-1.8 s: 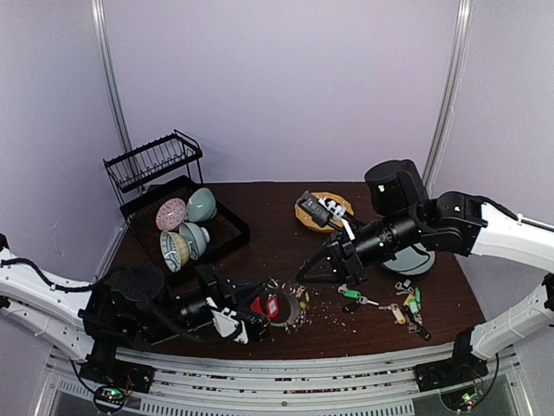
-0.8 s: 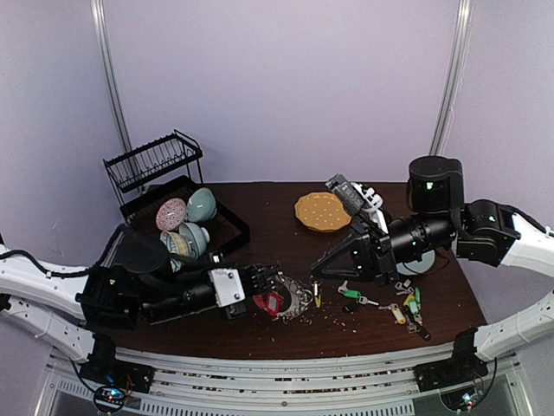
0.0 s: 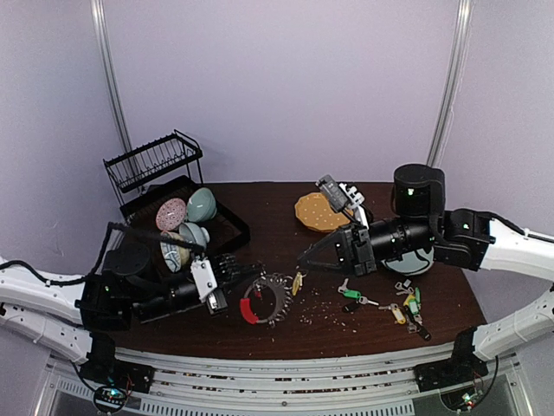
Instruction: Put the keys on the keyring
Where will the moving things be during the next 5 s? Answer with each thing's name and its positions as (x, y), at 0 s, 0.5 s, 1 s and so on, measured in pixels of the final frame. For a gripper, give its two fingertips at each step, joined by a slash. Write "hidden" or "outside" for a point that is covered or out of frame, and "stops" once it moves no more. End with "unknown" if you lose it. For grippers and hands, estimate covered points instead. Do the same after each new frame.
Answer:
large metal keyring with red handle: (266, 299) (266, 296) (267, 291) (266, 287) (265, 286) (263, 286) (262, 285) (262, 282) (262, 282) (259, 286) (272, 297)
key with red tag: (258, 293) (262, 293) (262, 287) (256, 284) (253, 285) (253, 286) (253, 287) (255, 285) (257, 284) (267, 292) (275, 297)
key with yellow tag: (298, 283) (292, 283) (313, 288) (332, 314) (334, 332) stops
left gripper: (261, 267)/(261, 270) (267, 263)/(268, 267) (267, 257)/(268, 261) (262, 252)/(264, 256) (260, 249)/(262, 254) (259, 249)/(261, 253) (260, 251)/(261, 256) (259, 251)/(260, 256) (259, 251)/(260, 256) (261, 252)/(262, 257) (267, 251)/(268, 274)
right gripper: (298, 260)/(299, 264) (292, 259)/(293, 263) (309, 270)/(310, 275) (324, 306)/(327, 310) (327, 290)/(327, 299) (325, 236)/(317, 256) (286, 243)/(273, 268) (270, 244)/(257, 261) (264, 253)/(260, 261) (263, 255)/(263, 261) (273, 268)/(273, 273)

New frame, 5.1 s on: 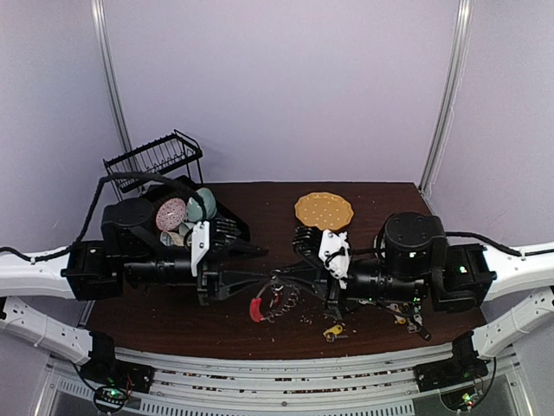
large metal keyring with red handle: (274, 299) (276, 303) (276, 301) (274, 298) (276, 293) (274, 314) (272, 332) (270, 328) (261, 322) (257, 316) (255, 317)
key with red tag: (276, 298) (278, 304) (285, 309) (283, 304) (285, 297) (278, 314) (270, 345) (263, 340) (264, 328) (263, 327) (259, 327)
left gripper: (268, 251)/(269, 276) (274, 262)/(273, 277) (277, 271)/(276, 276) (278, 270)/(277, 275) (278, 270)/(277, 275) (270, 283)/(270, 287) (264, 303)/(264, 307) (262, 301)/(262, 305) (250, 297)/(250, 301) stops
right gripper: (274, 270)/(274, 275) (274, 272)/(274, 276) (278, 271)/(278, 276) (279, 270)/(279, 275) (280, 269)/(280, 274) (295, 260)/(292, 288) (306, 260)/(306, 289) (325, 233)/(317, 252) (319, 300)/(326, 313) (321, 330)/(330, 337) (325, 333)/(331, 337)

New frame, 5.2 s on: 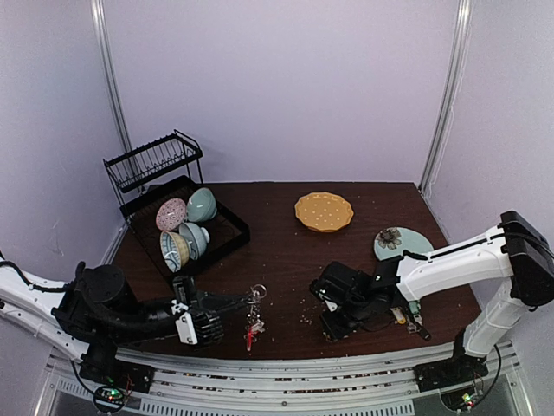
large metal keyring with red handle: (255, 318) (261, 322) (268, 325) (276, 321) (279, 312) (255, 297) (230, 328) (238, 341) (266, 345) (261, 328) (260, 294)
key with red tag: (257, 326) (262, 331) (266, 335) (273, 333) (278, 325) (262, 308) (233, 337) (238, 348) (260, 363) (251, 343) (258, 312)
key with yellow tag: (329, 335) (319, 325) (309, 315) (308, 307) (308, 305) (306, 332) (298, 331) (300, 308) (316, 284) (318, 295) (311, 300)
left gripper: (251, 297)/(251, 302) (258, 300)/(257, 305) (264, 303)/(263, 308) (272, 299)/(271, 303) (275, 289)/(274, 293) (253, 272)/(253, 275) (226, 298)/(226, 302) (238, 305)/(236, 311) (261, 316)/(260, 322) (259, 298)/(258, 305) (254, 270)/(254, 275)
right gripper: (325, 334)/(331, 337) (318, 316)/(322, 320) (311, 299)/(313, 304) (309, 291)/(311, 296) (309, 292)/(311, 297) (309, 322)/(311, 325) (302, 323)/(305, 326) (304, 297)/(306, 301) (319, 274)/(320, 278) (319, 284)/(320, 288) (311, 289)/(313, 292)

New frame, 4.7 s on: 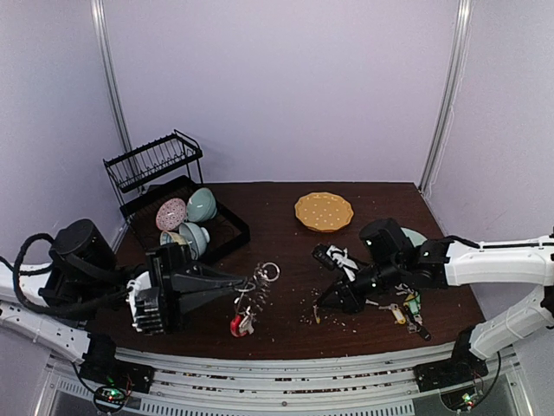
large metal keyring with red handle: (252, 300) (267, 288) (283, 276) (272, 273) (277, 280) (278, 280) (278, 277) (277, 276) (277, 280) (277, 290) (277, 296)
key with red tag: (246, 324) (269, 301) (292, 277) (286, 277) (287, 279) (288, 283) (287, 283) (287, 284) (290, 288) (291, 297) (288, 304)
key with yellow tag: (316, 314) (307, 288) (298, 261) (295, 260) (292, 258) (288, 259) (286, 262) (286, 262) (286, 263) (286, 268) (290, 269)
left gripper: (248, 280)/(247, 285) (261, 260)/(261, 265) (274, 240)/(275, 245) (276, 244)/(277, 248) (277, 246)/(278, 250) (276, 246)/(277, 251) (276, 246)/(277, 250) (277, 247)/(277, 251) (277, 250)/(278, 254) (275, 259)/(276, 263) (274, 264)/(274, 268)
right gripper: (316, 302)/(318, 306) (307, 275)/(309, 279) (298, 248)/(301, 253) (295, 244)/(297, 249) (292, 240)/(295, 245) (288, 243)/(291, 248) (286, 246)/(288, 251) (286, 246)/(288, 251) (286, 247)/(288, 252) (285, 252)/(288, 256) (290, 252)/(292, 256)

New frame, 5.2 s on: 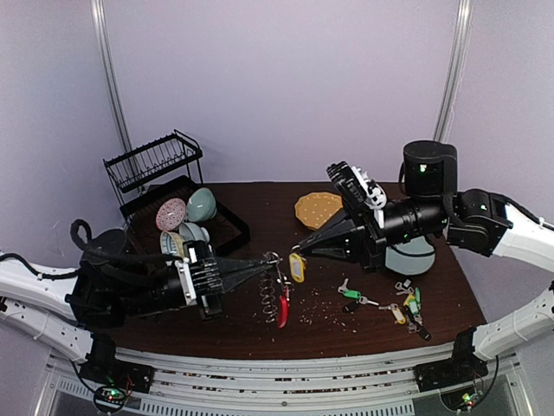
large metal keyring with red handle: (274, 291) (251, 274) (250, 279) (265, 302) (269, 299) (269, 297) (271, 297) (281, 268) (291, 238) (290, 244) (289, 247)
key with red tag: (287, 300) (261, 284) (259, 289) (271, 308) (275, 309) (274, 307) (277, 303) (277, 273) (278, 243) (278, 251) (279, 260)
key with yellow tag: (297, 266) (304, 313) (310, 325) stops
left gripper: (274, 261)/(274, 264) (253, 246)/(254, 249) (252, 254)/(252, 257) (262, 273)/(262, 276) (266, 273)/(266, 276) (266, 273)/(266, 276) (267, 269)/(268, 274) (268, 253)/(275, 263) (268, 236)/(282, 252) (280, 222)/(292, 236) (289, 211)/(300, 223)
right gripper: (295, 248)/(298, 252) (304, 305)/(307, 309) (304, 310)/(309, 313) (312, 229)/(310, 245) (276, 249)/(280, 276) (270, 267)/(273, 275) (271, 265)/(273, 271) (280, 240)/(282, 245) (289, 214)/(291, 219) stops

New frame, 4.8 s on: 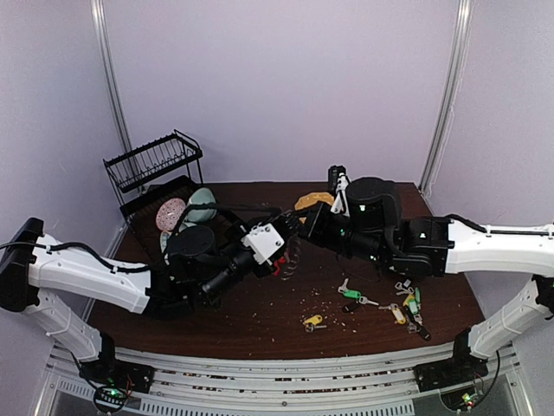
large metal keyring with red handle: (287, 251) (290, 240) (292, 234) (290, 219) (290, 218) (288, 219) (283, 224) (276, 235) (269, 256) (278, 272) (284, 279)
key with red tag: (279, 260) hidden hidden hidden hidden hidden (282, 224) (282, 233) (274, 257) (277, 272) (282, 265)
left gripper: (288, 213)/(299, 225) (291, 207)/(302, 219) (284, 200)/(302, 217) (278, 192)/(303, 211) (278, 191)/(303, 215) (280, 195)/(303, 224) (273, 202)/(287, 231) (267, 206)/(274, 229) (268, 216)/(274, 231) (264, 224)/(268, 235) (267, 237)/(267, 243)
right gripper: (288, 213)/(290, 218) (292, 207)/(294, 212) (294, 205)/(296, 209) (287, 195)/(288, 200) (288, 198)/(290, 203) (289, 201)/(291, 205) (298, 196)/(300, 199) (297, 198)/(299, 202) (276, 220)/(277, 224) (271, 232)/(272, 237) (271, 229)/(273, 234)

